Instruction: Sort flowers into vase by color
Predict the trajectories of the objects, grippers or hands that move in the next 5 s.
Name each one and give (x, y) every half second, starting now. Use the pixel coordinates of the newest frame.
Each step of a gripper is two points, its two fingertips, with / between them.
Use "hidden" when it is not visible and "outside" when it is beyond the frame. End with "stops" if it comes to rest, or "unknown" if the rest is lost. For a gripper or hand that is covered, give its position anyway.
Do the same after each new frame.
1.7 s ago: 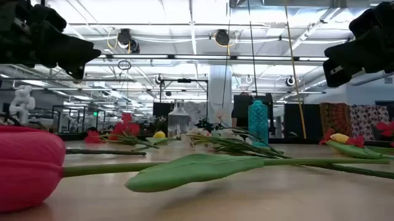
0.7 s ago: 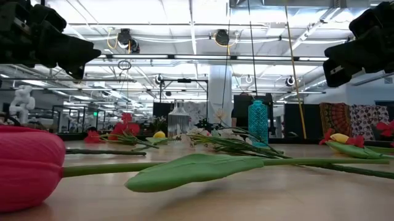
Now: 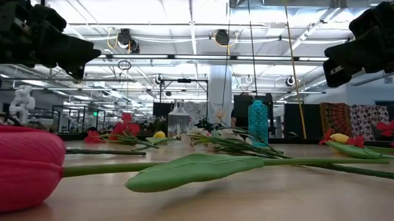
robot's left gripper: (99, 54)/(91, 48) (99, 54)/(91, 48) (99, 54)/(91, 48) (102, 38)/(96, 31) (118, 24)/(118, 20) (145, 43)/(149, 40) (131, 80)/(137, 80) (123, 105)/(134, 106) (115, 120)/(132, 124) (116, 134)/(133, 138) (114, 143)/(123, 145)
robot's right gripper: (325, 54)/(325, 54) (304, 66)/(304, 66) stops

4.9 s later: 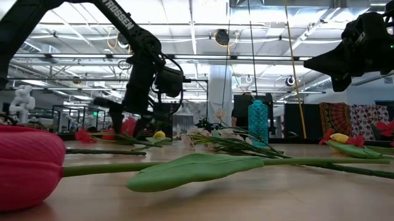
red flower bunch: (115, 135) (120, 108) (125, 81) (151, 50) (181, 28) (184, 27) (182, 32) (183, 40) (183, 48) (184, 63) (186, 71)
robot's left gripper: (113, 143)/(126, 146) (101, 140)/(103, 141) (119, 90)/(120, 90) (180, 23)/(181, 22) (189, 19)/(189, 19) (179, 21)/(179, 20) (183, 39)/(183, 39) (186, 50)/(186, 49) (186, 56)/(187, 55) (184, 67)/(185, 63) (171, 72)/(173, 66)

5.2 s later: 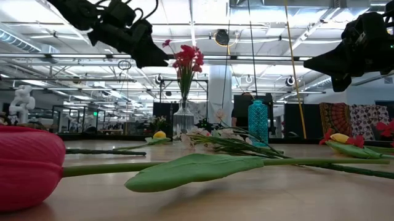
yellow tulip: (353, 148) (353, 148) (353, 148) (353, 148) (353, 148) (353, 148) (353, 148) (354, 148) (330, 129) (285, 78) (266, 35)
red flower bunch: (375, 138) (375, 138) (375, 138) (375, 138) (375, 138) (375, 138) (375, 138) (375, 139) (359, 140) (317, 139) (281, 138)
robot's left gripper: (168, 64)/(169, 58) (155, 72)/(160, 62) (127, 95)/(139, 86) (104, 100)/(117, 93) (95, 102)/(103, 97) (99, 103)/(104, 99) (100, 103)/(103, 100) (100, 103)/(103, 100) (103, 102)/(108, 99) (105, 102)/(109, 98) (107, 101)/(113, 97)
robot's right gripper: (304, 65)/(304, 65) (304, 65)/(304, 65) (304, 65)/(304, 65) (304, 62)/(304, 62) (287, 54)/(287, 54) (334, 85)/(334, 85) (361, 128)/(375, 129) (354, 159)/(377, 163) (347, 156)/(348, 156) (271, 69)/(271, 69) (265, 39)/(265, 39)

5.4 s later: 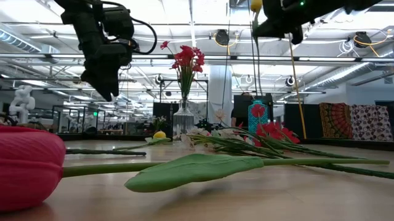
yellow tulip: (256, 29) (257, 29) (253, 39) (256, 53) (260, 68) (253, 72) (247, 74) stops
yellow tulip: (151, 141) (151, 141) (151, 141) (151, 141) (151, 141) (151, 141) (151, 141) (151, 141) (151, 141) (151, 141) (141, 118)
robot's left gripper: (110, 101)/(116, 96) (111, 100)/(119, 95) (111, 100)/(119, 95) (111, 100)/(119, 95) (111, 100)/(119, 95) (110, 101)/(121, 95) (109, 100)/(121, 95) (107, 99)/(122, 94) (134, 118)/(151, 117) (137, 147)/(155, 148) (140, 153)/(141, 153)
robot's right gripper: (253, 34)/(253, 34) (255, 34)/(255, 34) (250, 45)/(250, 45) (254, 63)/(254, 63) (255, 77)/(259, 79) (273, 70)/(280, 74) (313, 81)/(323, 86) (327, 86)/(330, 87) (327, 86)/(329, 87) (327, 86)/(329, 87) (323, 85)/(325, 85)

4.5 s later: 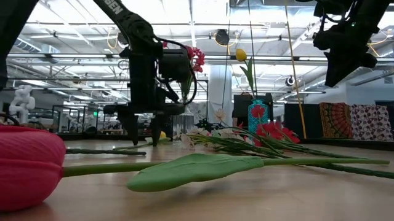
yellow tulip: (151, 141) (141, 118) (131, 96) (170, 36) (195, 9) (201, 9) (204, 8) (205, 8) (206, 7) (213, 9) (217, 13)
robot's left gripper: (137, 147)/(155, 148) (140, 153)/(141, 153) (108, 105)/(109, 105) (169, 30)/(169, 30) (201, 3)/(202, 3) (207, 6)/(207, 5) (212, 1)/(212, 1) (213, 1)/(213, 1) outside (218, 2)/(218, 2) (217, 7)/(219, 0)
robot's right gripper: (327, 86)/(329, 87) (323, 85)/(325, 85) (323, 85)/(325, 86) (298, 69)/(300, 71) (250, 14)/(250, 17) outside outside outside outside outside (211, 0)/(211, 0)

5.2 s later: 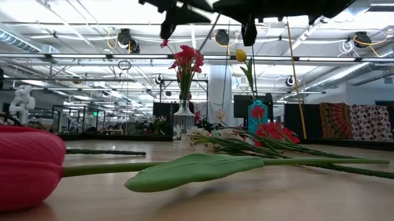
yellow tulip: (219, 15) (241, 23) (263, 31) (273, 34) (273, 33) (271, 37) (265, 47) (258, 59) (254, 68) stops
robot's left gripper: (210, 21)/(213, 12) (180, 47)/(183, 40) (167, 60)/(171, 55) (164, 63)/(168, 58) (164, 63)/(168, 58) (164, 63)/(168, 58) (164, 63)/(167, 58) (164, 63)/(168, 58) (163, 64)/(168, 58) (163, 61)/(169, 55) (159, 59)/(165, 53)
robot's right gripper: (213, 7)/(213, 8) (248, 35)/(248, 35) (264, 44)/(264, 44) (267, 47)/(267, 47) (265, 42)/(265, 42) (265, 48)/(265, 48) (256, 67)/(257, 67) (252, 76)/(255, 77) (278, 66)/(286, 71) (290, 65)/(297, 70) (286, 63)/(292, 71)

